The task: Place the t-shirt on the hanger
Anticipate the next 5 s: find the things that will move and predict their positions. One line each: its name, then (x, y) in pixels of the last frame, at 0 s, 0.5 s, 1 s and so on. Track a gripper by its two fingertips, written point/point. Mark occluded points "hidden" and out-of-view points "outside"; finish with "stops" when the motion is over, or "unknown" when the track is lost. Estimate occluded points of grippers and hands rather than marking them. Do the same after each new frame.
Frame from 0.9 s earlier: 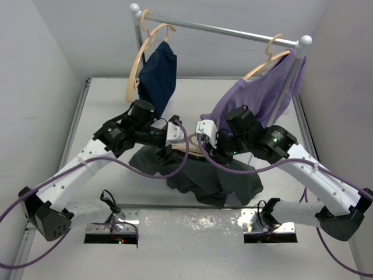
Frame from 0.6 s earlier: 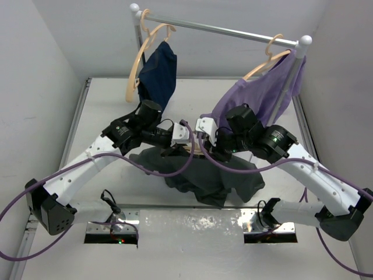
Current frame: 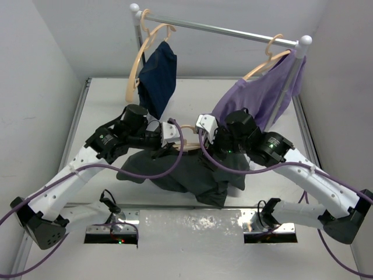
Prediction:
dark grey t-shirt: (186, 171) (168, 166) (174, 135) (207, 87) (221, 88) (227, 82) (232, 75) (230, 76) (226, 84) (224, 84) (223, 84)
beige wooden hanger: (186, 145) (164, 137) (175, 99) (219, 53) (239, 58) (239, 53) (239, 47) (236, 46) (232, 52) stops
robot's left gripper: (177, 150)/(177, 151) (150, 153)/(151, 154) (170, 98)/(171, 98) (208, 64)/(209, 64) (226, 68)/(226, 69) (231, 62)/(232, 62) (228, 51)/(229, 52) (229, 57)/(230, 58) (213, 57)/(231, 75) (161, 83)/(178, 103) (107, 137)/(126, 149)
robot's right gripper: (198, 160)/(206, 139) (210, 142)/(227, 124) (223, 139)/(243, 124) (224, 155)/(243, 142) (221, 161)/(240, 149) (218, 162)/(236, 151) (217, 165)/(235, 153) (216, 166)/(234, 154) (220, 166)/(239, 156) (236, 169)/(258, 168) (245, 174)/(267, 175)

